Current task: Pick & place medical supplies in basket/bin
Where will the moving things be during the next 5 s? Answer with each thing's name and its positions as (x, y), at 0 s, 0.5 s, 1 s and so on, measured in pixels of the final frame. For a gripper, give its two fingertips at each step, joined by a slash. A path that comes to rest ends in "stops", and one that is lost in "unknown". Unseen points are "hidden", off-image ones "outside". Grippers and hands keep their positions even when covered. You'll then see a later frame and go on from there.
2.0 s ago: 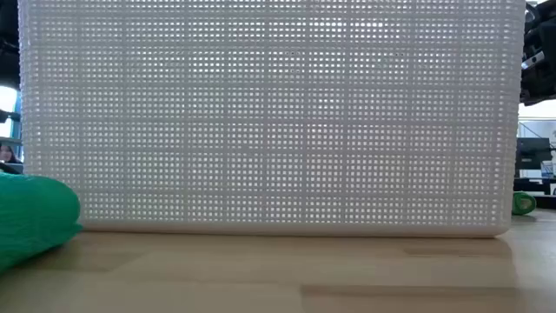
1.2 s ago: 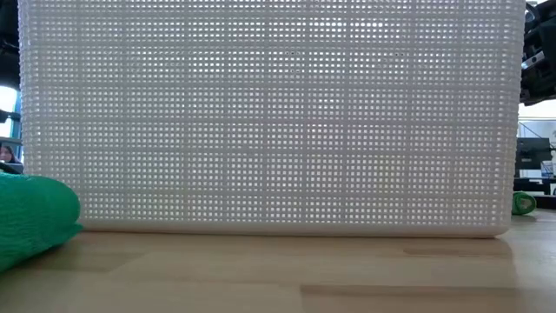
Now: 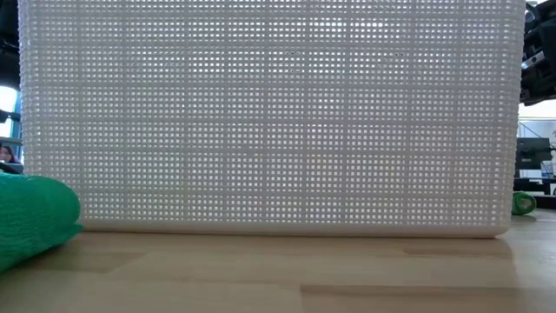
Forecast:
right gripper: (473, 109)/(495, 111) (473, 109)/(495, 111) (473, 109)/(495, 111) (473, 109)/(495, 111) (474, 98)/(497, 101) (478, 57)/(504, 59) outside outside outside outside (338, 139)/(382, 143)

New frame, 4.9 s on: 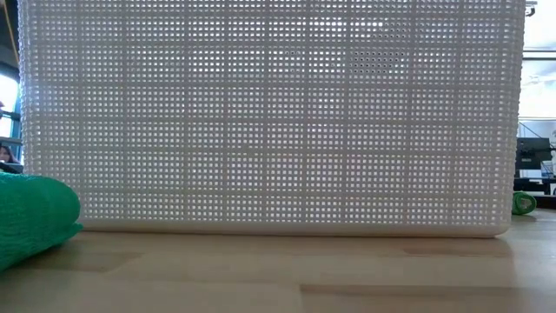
white perforated plastic basket: (271, 113) (271, 113) (271, 113) (271, 113) (271, 113) (271, 113) (271, 113) (271, 113) (271, 113) (271, 113) (311, 112)
red rectangular box: hidden hidden hidden hidden hidden hidden hidden hidden hidden (337, 80) (351, 154)
right gripper: (339, 135)/(382, 139) (334, 152)/(381, 156) (330, 170)/(378, 174) (333, 173)/(375, 177) (337, 176)/(371, 181) (340, 171)/(370, 175) (343, 152)/(374, 156) (343, 102)/(370, 107) (333, 60)/(359, 64) (329, 70)/(353, 74) (333, 130)/(352, 134)

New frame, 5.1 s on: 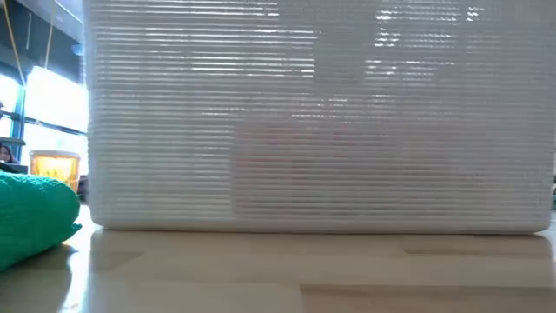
red rectangular box: (354, 172) (356, 174) (354, 174) (352, 174) (346, 175) (339, 175) stops
right gripper: (334, 143)/(352, 148) (332, 151)/(352, 155) (329, 152)/(365, 156) (326, 152)/(382, 156) (323, 150)/(381, 153) (320, 148)/(380, 150) (319, 99)/(377, 102) (317, 39)/(374, 42) outside outside outside

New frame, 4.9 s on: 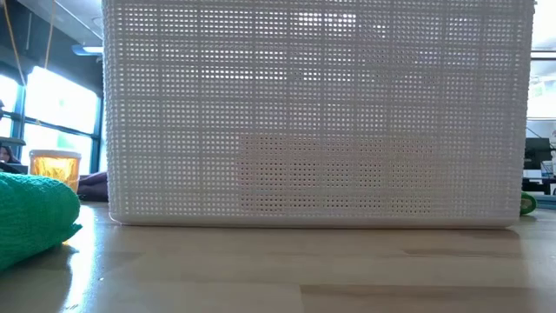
left gripper: outside outside outside (86, 25)/(96, 38) (69, 70)/(84, 90) (59, 87)/(77, 107) (63, 107)/(80, 122) (58, 113)/(81, 123) (52, 124)/(79, 132) (56, 133)/(83, 142) (53, 142)/(83, 151)

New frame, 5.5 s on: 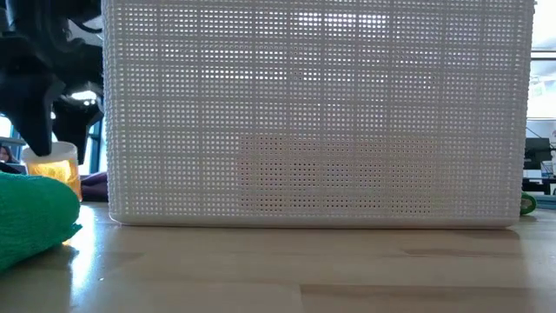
orange pill bottle with white cap: (54, 175) (47, 181) (43, 190) (44, 190) (22, 190) (15, 190) (9, 190) (7, 190) (10, 188) (12, 187) hidden
left gripper: (43, 156)/(79, 164) (49, 156)/(83, 166) (37, 161)/(77, 171) (28, 155)/(82, 165) (29, 158)/(64, 171) (20, 162)/(44, 175) (30, 183)/(48, 186) (21, 190)/(42, 191) (10, 184)/(35, 188) (0, 178)/(28, 185) outside

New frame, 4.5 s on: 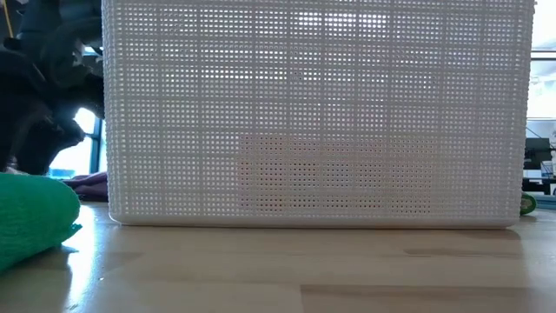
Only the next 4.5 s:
white perforated plastic basket: (317, 110) (328, 110) (339, 110) (346, 110) stops
red rectangular box: (337, 174) (344, 174) (352, 173) stops

